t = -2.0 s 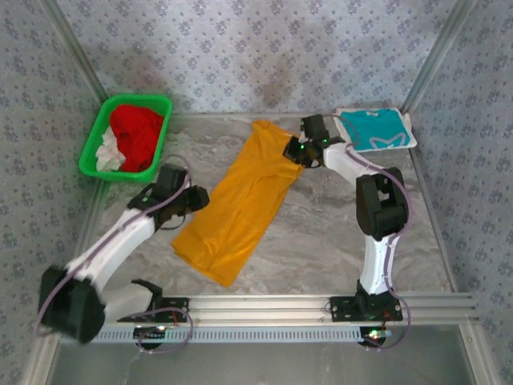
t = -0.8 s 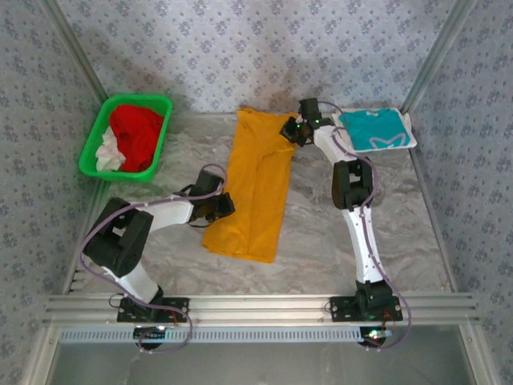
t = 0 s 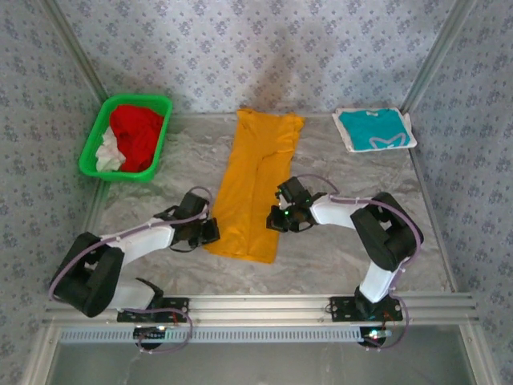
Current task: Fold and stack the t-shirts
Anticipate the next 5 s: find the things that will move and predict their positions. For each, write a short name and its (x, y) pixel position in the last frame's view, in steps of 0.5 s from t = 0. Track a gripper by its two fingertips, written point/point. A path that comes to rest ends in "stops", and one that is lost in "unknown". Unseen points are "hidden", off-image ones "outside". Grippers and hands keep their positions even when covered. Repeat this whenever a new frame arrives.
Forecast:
orange t-shirt: (256, 186) (261, 184) (266, 184) stops
robot's left gripper: (217, 236)/(217, 236) (235, 238)/(235, 238) (230, 230)/(230, 230) (226, 241)/(226, 241) (225, 244)/(232, 241) (231, 241)/(243, 237) (223, 245)/(237, 241) (231, 244)/(244, 241) (242, 244)/(247, 242) (238, 245)/(238, 245) (237, 246)/(237, 246)
robot's right gripper: (268, 227)/(269, 227) (290, 215)/(290, 216) (286, 218)/(286, 218) (284, 241)/(285, 241) (279, 240)/(279, 240) (300, 232)/(301, 233) (300, 233)/(303, 234) (296, 231)/(304, 235) (295, 231)/(304, 236) (293, 244)/(303, 250) (292, 248)/(301, 253)

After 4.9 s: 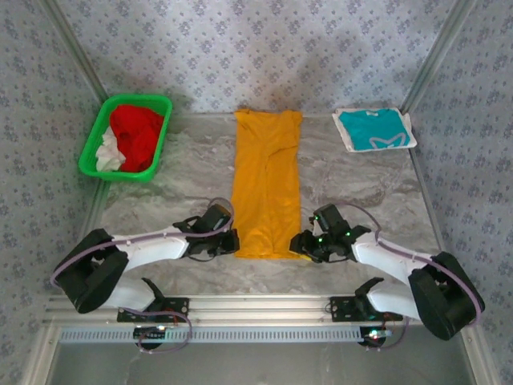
orange t-shirt: (267, 185) (266, 185) (266, 185) (266, 182) (266, 175) (266, 168) (266, 164) (267, 162) (267, 162) (268, 166) (271, 183)
robot's left gripper: (237, 246)/(237, 246) (236, 246)/(236, 246) (235, 246)/(235, 246) (233, 247)/(234, 247) (243, 247)/(243, 247) (237, 187)/(237, 187) (240, 170)/(240, 170) (225, 139)/(240, 137) (243, 189)/(245, 188) (241, 201)/(241, 201) (239, 224)/(240, 224)
robot's right gripper: (290, 249)/(300, 254) (298, 249)/(307, 254) (287, 250)/(294, 253) (290, 249)/(290, 250) (291, 244)/(292, 244) (296, 186)/(296, 186) (290, 169)/(291, 169) (295, 141)/(304, 148) (281, 185)/(282, 185) (285, 199)/(286, 199) (288, 226)/(288, 226)

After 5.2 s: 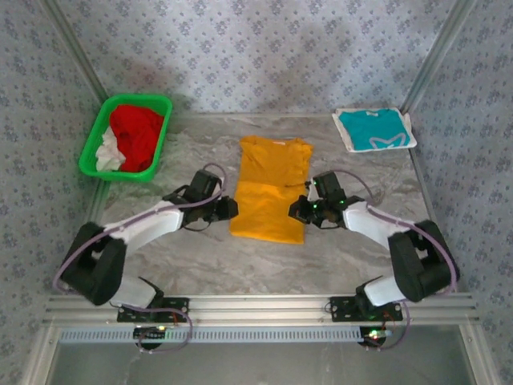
robot's left gripper: (232, 212)/(236, 211) (212, 242)/(225, 238) (223, 244)/(235, 240) (227, 235)/(239, 231) (230, 231)/(242, 228) (230, 234)/(243, 231) (234, 232)/(243, 230) (245, 226)/(246, 226) (245, 226)/(245, 226) (245, 226)/(245, 226) (242, 221)/(242, 221)
robot's right gripper: (288, 214)/(289, 215) (299, 233)/(309, 238) (293, 235)/(303, 241) (296, 236)/(305, 242) (299, 235)/(309, 240) (300, 236)/(309, 242) (301, 238)/(310, 243) (299, 239)/(309, 245) (296, 234)/(306, 241) (301, 233)/(301, 233) (301, 222)/(302, 222)

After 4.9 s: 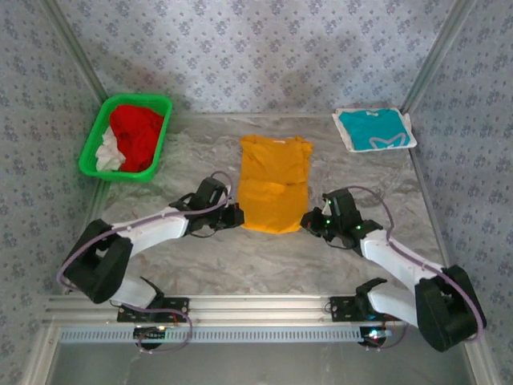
orange t-shirt: (274, 184) (270, 202) (267, 197) (264, 179) (263, 173) (263, 173) (263, 173) (263, 173) (263, 173) (263, 173) (276, 164)
robot's left gripper: (244, 219)/(244, 219) (242, 248)/(242, 248) (239, 218)/(239, 218) (237, 159)/(240, 158) (217, 126)/(234, 123) (238, 158)/(248, 157) (232, 156)/(242, 154) (237, 167)/(247, 166) (234, 177)/(244, 176) (238, 177)/(246, 176) (223, 168)/(244, 167)
robot's right gripper: (301, 222)/(301, 222) (302, 247)/(303, 248) (304, 219)/(304, 219) (298, 154)/(299, 155) (300, 129)/(310, 134) (279, 163)/(279, 163) (279, 175)/(280, 175) (292, 161)/(307, 171) (288, 175)/(302, 184) (277, 174)/(286, 178) (298, 165)/(299, 165)

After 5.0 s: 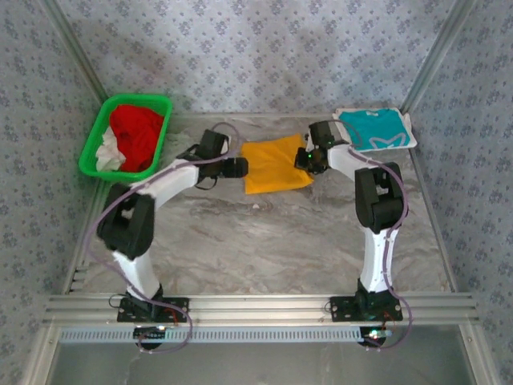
orange t-shirt: (276, 164) (306, 142) (337, 130) (349, 124) (362, 119) (377, 123) stops
robot's left gripper: (224, 169)/(244, 168) (200, 168)/(224, 168) (199, 176)/(224, 177) (202, 176)/(227, 177) (201, 174)/(226, 176) (177, 169)/(206, 168) (158, 174)/(189, 169) (146, 184)/(177, 179) (145, 194)/(176, 193) (141, 200)/(169, 196) (140, 189)/(168, 185)
robot's right gripper: (297, 165)/(298, 165) (323, 131)/(324, 130) (355, 113)/(357, 112) (369, 93)/(371, 93) (385, 102)/(386, 102) (398, 108)/(423, 101) (393, 114)/(420, 108) (388, 116)/(419, 115) (356, 168)/(388, 171) (359, 189)/(388, 195) (350, 185)/(378, 190)

